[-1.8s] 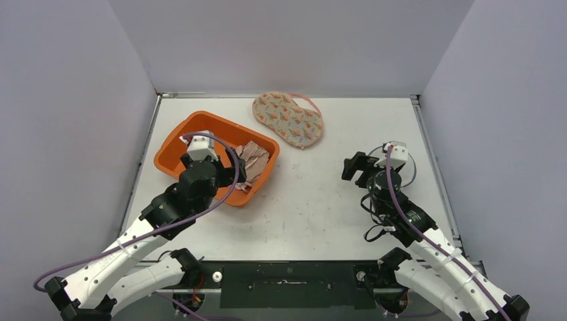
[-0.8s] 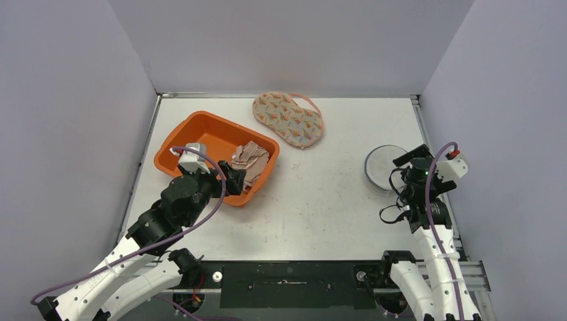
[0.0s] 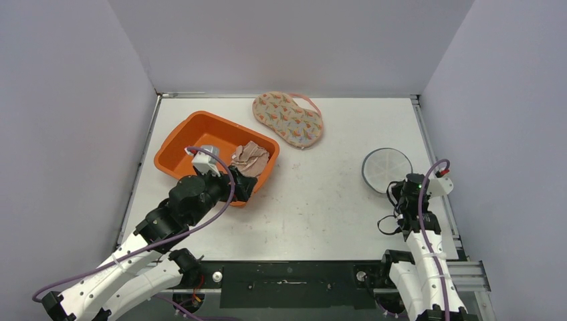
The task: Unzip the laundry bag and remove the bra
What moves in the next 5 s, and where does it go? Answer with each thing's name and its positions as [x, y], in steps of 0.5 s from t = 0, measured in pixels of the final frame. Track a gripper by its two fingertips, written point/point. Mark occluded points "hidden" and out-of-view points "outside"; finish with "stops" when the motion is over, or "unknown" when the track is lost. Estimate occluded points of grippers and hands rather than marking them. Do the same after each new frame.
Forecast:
round white mesh laundry bag: [387, 172] [361, 165] [319, 181] [298, 198] [306, 197] [306, 195] [306, 194] [306, 192] [305, 195] [307, 197] [311, 197]
robot's left gripper: [235, 176]/[256, 178] [233, 175]/[254, 176] [231, 172]/[253, 174] [244, 184]/[265, 186] [268, 211]/[285, 206] [286, 215]/[303, 207] [299, 214]/[305, 211] [298, 202]/[299, 202] [291, 199]/[292, 199] [287, 202]/[296, 200] [284, 211]/[296, 204]
robot's right gripper: [399, 184]/[400, 185] [383, 156]/[384, 156] [311, 173]/[311, 173] [317, 190]/[317, 190] [324, 198]/[325, 198] [321, 198]/[321, 198] [321, 197]/[321, 198] [317, 193]/[335, 200] [318, 194]/[330, 199] [316, 195]/[317, 196] [323, 194]/[323, 194]

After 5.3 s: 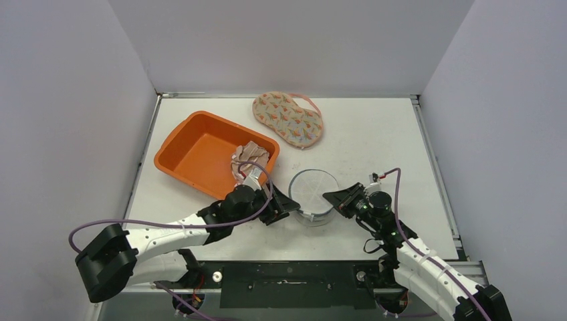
round white mesh laundry bag: [314, 197] [314, 198] [314, 198] [295, 186] stops
robot's left gripper: [291, 213]/[299, 206] [296, 209]/[302, 203] [300, 204]/[300, 204] [285, 189]/[285, 189] stops
robot's right gripper: [324, 194]/[324, 195] [324, 195]/[324, 195] [319, 192]/[332, 199] [348, 171]/[368, 178] [324, 199]/[340, 196] [302, 215]/[311, 211] [303, 204]/[311, 202] [301, 204]/[307, 202] [294, 207]/[313, 199] [304, 203]/[314, 200] [300, 206]/[306, 204]

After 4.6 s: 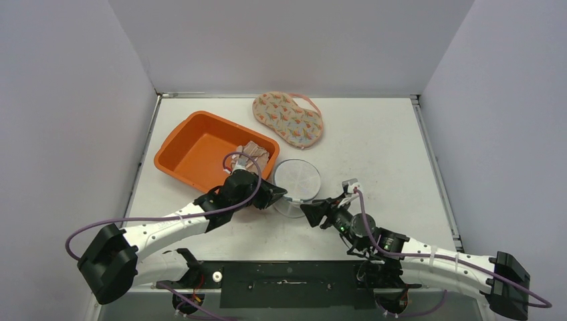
round white mesh laundry bag: [296, 188] [296, 189] [296, 189] [296, 189] [296, 189] [301, 191] [314, 193] [311, 192] stops
robot's left gripper: [286, 191]/[286, 191] [286, 191]/[286, 191] [286, 192]/[286, 192] [286, 192]/[286, 192] [287, 191]/[287, 191] [290, 194]/[290, 194] [301, 182]/[309, 176] [278, 207]/[296, 197] [288, 208]/[296, 201] [292, 207]/[296, 204] [296, 202]/[297, 202]
robot's right gripper: [302, 204]/[311, 201] [300, 206]/[306, 204] [301, 202]/[304, 201] [300, 202]/[301, 202] [304, 203]/[304, 203] [313, 204]/[313, 204] [307, 216]/[307, 216] [303, 215]/[303, 215] [293, 216]/[293, 216] [293, 215]/[294, 214] [301, 214]/[301, 213]

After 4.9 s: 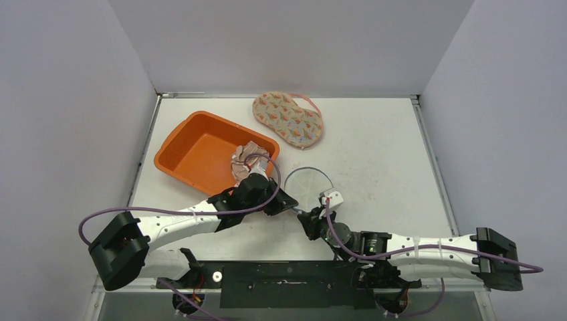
robot's left gripper: [296, 203]/[297, 203] [296, 201]/[297, 200] [301, 187]/[302, 187] [279, 194]/[300, 188] [276, 210]/[292, 200] [294, 200]/[295, 199] [296, 196]/[296, 196] [300, 190]/[302, 190] [278, 200]/[297, 193] [278, 213]/[294, 201] [288, 204]/[292, 201]
robot's right gripper: [299, 214]/[299, 214] [316, 211]/[316, 211] [312, 214]/[312, 214] [302, 214]/[303, 214] [294, 216]/[294, 216] [293, 216]/[294, 216] [304, 215]/[304, 215] [314, 215]/[314, 215] [304, 218]/[304, 218] [289, 217]/[290, 217] [288, 218]/[288, 218]

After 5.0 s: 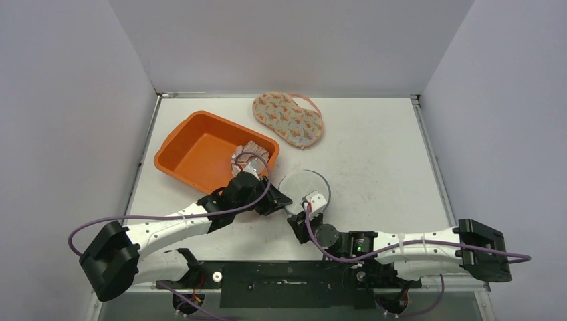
robot's left gripper: [289, 203]/[291, 201] [291, 201]/[291, 201] [298, 195]/[298, 195] [295, 192]/[310, 187] [273, 207]/[291, 199] [282, 210]/[293, 202] [289, 202]/[289, 202] [290, 197]/[290, 197] [303, 189]/[303, 189] [279, 196]/[297, 188] [274, 212]/[291, 202]
robot's right gripper: [288, 218]/[289, 218] [297, 217]/[297, 217] [310, 215]/[310, 215] [309, 217]/[309, 217] [296, 218]/[297, 218] [286, 220]/[286, 220] [288, 218]/[288, 217] [303, 214]/[303, 214] [312, 212]/[312, 212] [304, 215]/[304, 215] [294, 215]/[294, 215]

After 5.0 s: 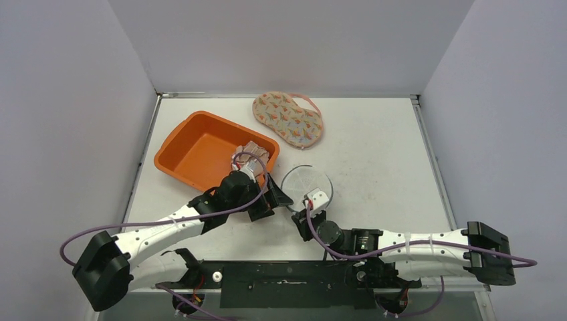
robot's left gripper: [276, 212]/[292, 201] [291, 201]/[292, 199] [290, 197]/[290, 197] [292, 194]/[292, 194] [279, 186]/[298, 179] [267, 210]/[284, 200] [284, 203]/[291, 198] [288, 196]/[288, 196] [289, 195]/[289, 195] [301, 180]/[305, 178] [267, 188]/[285, 181]
robot's right gripper: [293, 215]/[293, 215] [293, 214]/[293, 214] [304, 213]/[305, 213] [315, 211]/[315, 211] [301, 212]/[301, 212] [287, 213]/[288, 213] [288, 213]/[288, 212] [298, 212]/[298, 212] [313, 211]/[313, 211] [315, 210]/[315, 210] [299, 211]/[300, 211]

